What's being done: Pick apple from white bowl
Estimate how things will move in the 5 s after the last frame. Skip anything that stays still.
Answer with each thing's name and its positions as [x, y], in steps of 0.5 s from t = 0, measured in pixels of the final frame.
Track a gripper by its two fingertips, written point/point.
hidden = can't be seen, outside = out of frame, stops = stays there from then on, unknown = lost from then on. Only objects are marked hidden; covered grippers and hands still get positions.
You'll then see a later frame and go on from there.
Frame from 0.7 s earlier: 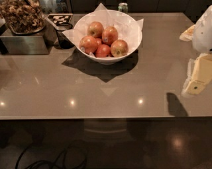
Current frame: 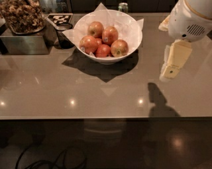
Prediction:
robot gripper with yellow fingers: [164, 80]/[160, 28] [161, 76]/[162, 26] [158, 72]/[163, 25] [154, 67]/[164, 23] [150, 61]/[161, 21] [146, 55]/[158, 20] [140, 53]/[152, 20] [131, 50]/[143, 18] [120, 46]/[133, 16] [114, 46]/[128, 18] [112, 49]/[127, 23]

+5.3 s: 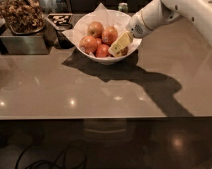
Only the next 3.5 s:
red-yellow apple: [119, 48] [119, 48] [120, 48] [121, 47] [121, 43] [120, 32] [122, 19] [127, 15]
robot gripper with yellow fingers: [111, 52]/[126, 28] [111, 54]/[125, 33] [111, 55]/[125, 36] [113, 56]/[123, 39] [114, 53]/[122, 36] [113, 43]/[121, 24] [116, 32]/[125, 11] [120, 28]/[128, 7]

